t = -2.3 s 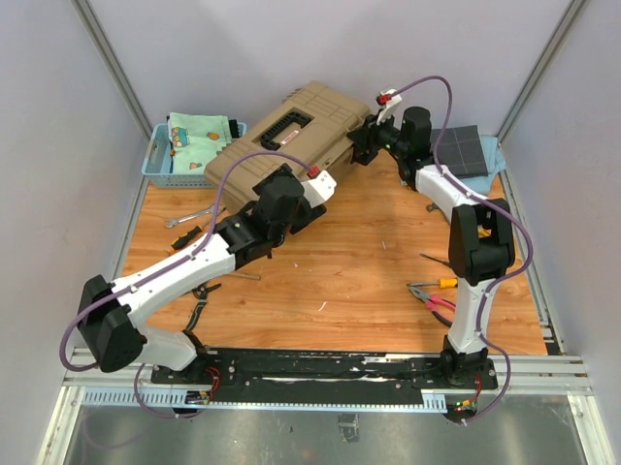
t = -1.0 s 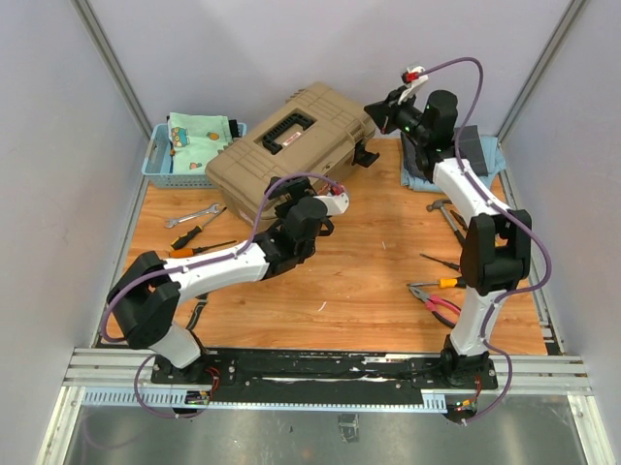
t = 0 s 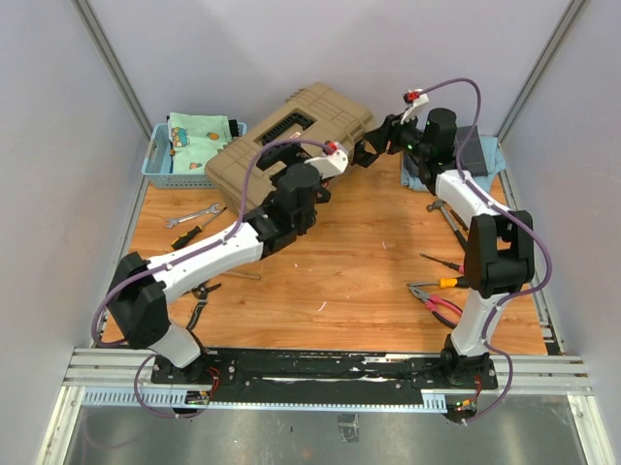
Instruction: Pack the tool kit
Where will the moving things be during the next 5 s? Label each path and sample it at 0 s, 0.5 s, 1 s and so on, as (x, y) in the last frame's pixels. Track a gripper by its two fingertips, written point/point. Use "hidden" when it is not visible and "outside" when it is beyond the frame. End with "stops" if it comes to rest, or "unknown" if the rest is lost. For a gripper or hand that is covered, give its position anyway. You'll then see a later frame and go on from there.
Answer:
robot's left gripper: (267, 144)/(293, 164) (243, 148)/(279, 159) (252, 160)/(287, 170) (256, 163)/(291, 173) (261, 166)/(295, 177) (262, 168)/(295, 181) (264, 172)/(294, 190) (282, 168)/(309, 190) (295, 158)/(320, 180) (301, 154)/(321, 176) (293, 142)/(313, 163)
robot's right gripper: (365, 134)/(376, 130) (360, 133)/(370, 125) (350, 146)/(359, 137) (347, 138)/(354, 129) (345, 137)/(348, 133) (344, 136)/(344, 136) (345, 133)/(345, 132) (344, 129)/(345, 129) (344, 122)/(344, 121) stops

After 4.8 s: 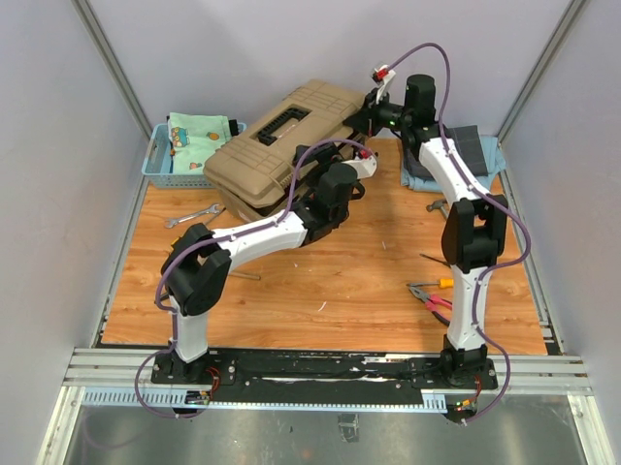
tan plastic toolbox: (289, 159) (289, 158) (289, 158) (289, 157) (286, 156) (285, 155) (285, 154) (283, 153) (281, 153) (291, 152) (305, 152)
robot's left gripper: (299, 146)/(319, 167) (281, 135)/(304, 155) (280, 131)/(303, 152) (281, 118)/(310, 136) (278, 119)/(308, 136) (277, 119)/(307, 135) (268, 109)/(299, 124) (268, 110)/(298, 126) (266, 113)/(296, 128) (258, 91)/(289, 108) (244, 72)/(276, 90)
robot's right gripper: (346, 120)/(346, 120) (347, 118)/(347, 118) (364, 113)/(382, 97) (366, 135)/(385, 130) (338, 140)/(357, 139) (333, 153)/(354, 153) (324, 164)/(344, 168) (311, 161)/(326, 171) (311, 163)/(314, 166) (325, 165)/(329, 171) (347, 176)/(351, 181)

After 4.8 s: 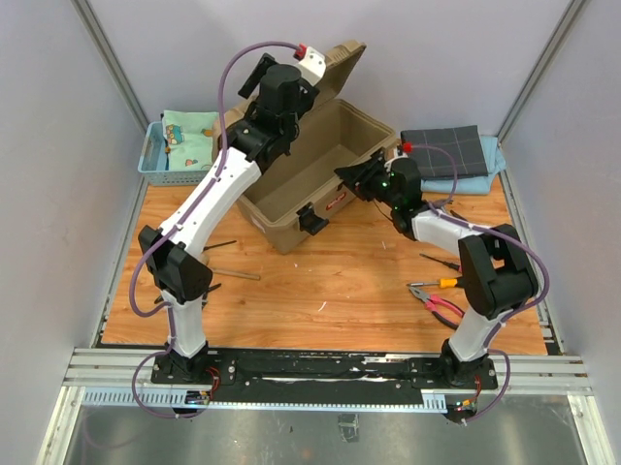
tan plastic toolbox: (302, 151) (312, 153) (322, 154) (328, 156) (323, 160) (307, 170) (299, 173) (294, 172) stops
robot's left gripper: (249, 77)/(281, 94) (230, 67)/(263, 84) (214, 80)/(247, 97) (195, 96)/(222, 109) (207, 114)/(218, 119) (192, 147)/(205, 152) (187, 168)/(200, 172) (191, 168)/(205, 172) (195, 170)/(208, 174) (202, 167)/(214, 171) (175, 155)/(207, 166)
robot's right gripper: (339, 172)/(343, 177) (361, 183)/(364, 188) (374, 189)/(377, 195) (374, 190)/(377, 196) (373, 192)/(376, 197) (368, 199)/(371, 203) (363, 192)/(366, 196) (358, 183)/(361, 187) (356, 179)/(358, 183) (359, 182)/(361, 186) (391, 168)/(401, 176)

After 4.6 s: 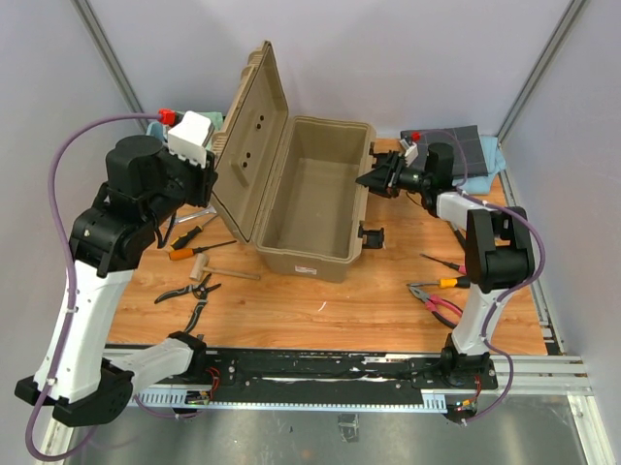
black-handled claw hammer: (457, 233) (457, 233) (457, 233) (457, 233) (457, 233) (457, 233) (459, 227) (460, 221) (464, 201) (382, 169) (331, 155)
robot's left gripper: (203, 167)/(214, 171) (167, 148)/(202, 160) (163, 98)/(206, 111) (192, 76)/(234, 88) (196, 79)/(239, 92) (206, 86)/(246, 101) (212, 90)/(250, 105) stops
robot's right gripper: (360, 181)/(362, 186) (391, 169)/(402, 178) (415, 158)/(436, 162) (448, 181)/(475, 178) (449, 204)/(463, 200) (443, 215)/(455, 211) (440, 217)/(450, 214) (442, 216)/(443, 216) (455, 174)/(457, 173) (372, 138)/(374, 138) (328, 120)/(330, 120)

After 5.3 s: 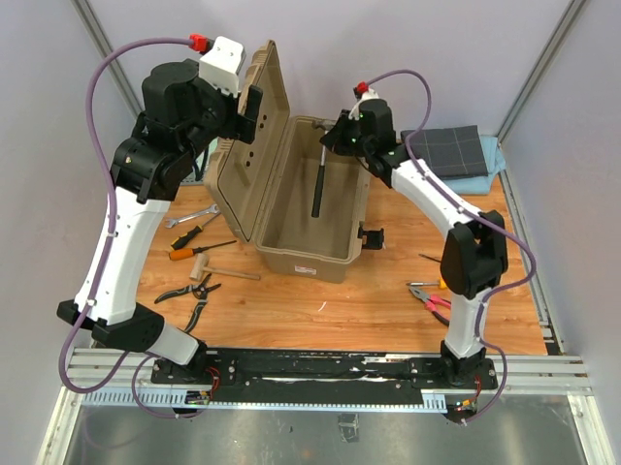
black-handled claw hammer: (321, 167) (308, 179) (307, 194) (312, 203) stops
yellow-handled needle-nose pliers: hidden (475, 232) (475, 232) (475, 232) (475, 232) (475, 232) (475, 232) (475, 232) (475, 232) (475, 232) (480, 204)
robot's left gripper: (218, 94)/(257, 108) (222, 95)/(261, 109) (225, 96)/(263, 110) (228, 97)/(266, 111) (229, 99)/(266, 113) (229, 98)/(270, 115) (242, 101)/(283, 120) (246, 103)/(286, 123) (258, 113)/(295, 134) stops
robot's right gripper: (323, 140)/(324, 140) (306, 158)/(308, 158) (312, 177)/(313, 177) (310, 180)/(316, 181) (311, 178)/(323, 178) (371, 104)/(405, 98) (453, 200)/(486, 187) (463, 222)/(490, 211) (463, 232)/(478, 227) (466, 243)/(479, 239) (473, 232)/(475, 232)

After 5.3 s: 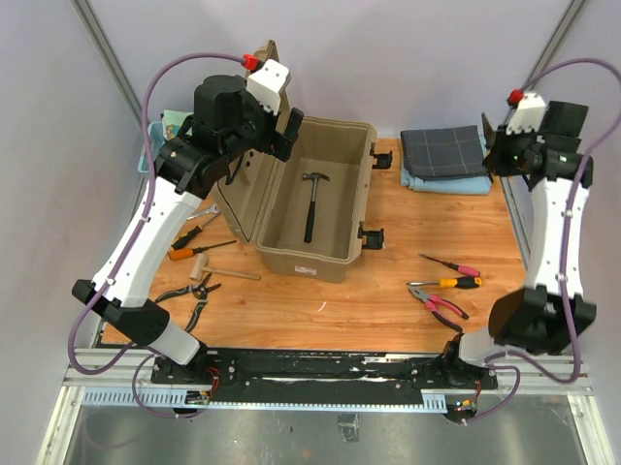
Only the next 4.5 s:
yellow-handled needle-nose pliers: (493, 147) (379, 136) (320, 146) (312, 167) (314, 177) (311, 186) stops
robot's left gripper: (260, 111)/(297, 132) (262, 110)/(299, 129) (260, 110)/(299, 130) (245, 102)/(287, 121) (228, 97)/(272, 115) (219, 99)/(265, 115) (189, 88)/(240, 98) (140, 97)/(189, 88) (128, 147)/(159, 128) (183, 221)/(201, 198)
robot's right gripper: (485, 162)/(487, 162) (367, 153)/(368, 153) (314, 156)/(315, 156) (309, 176)/(311, 176) (308, 182)/(310, 183) (304, 192)/(309, 194) (297, 186)/(313, 188) (307, 136)/(337, 130) (328, 154)/(359, 143) (336, 158)/(368, 147)

